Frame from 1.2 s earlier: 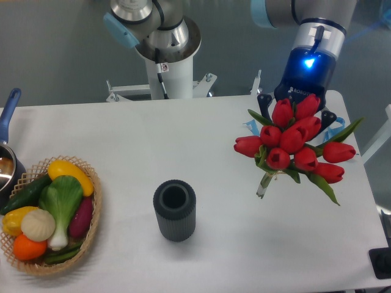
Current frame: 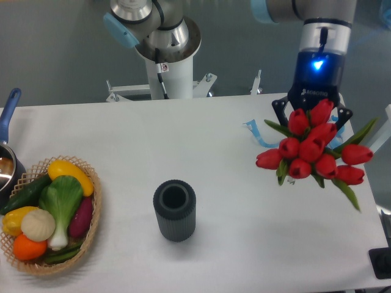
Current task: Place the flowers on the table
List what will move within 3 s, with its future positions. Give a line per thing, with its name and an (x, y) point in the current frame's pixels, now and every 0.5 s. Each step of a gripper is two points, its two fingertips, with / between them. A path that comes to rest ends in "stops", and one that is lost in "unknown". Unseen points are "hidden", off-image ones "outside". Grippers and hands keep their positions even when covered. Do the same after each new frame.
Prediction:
red tulip bouquet: (315, 151) (296, 175) (281, 197) (271, 217) (269, 229) (270, 240) (271, 240)
gripper: (310, 159)/(298, 158) (300, 166)/(290, 165) (288, 183)/(280, 180) (281, 203)/(274, 199) (279, 217)/(271, 213) (295, 228)/(263, 212) (309, 205)/(271, 193)

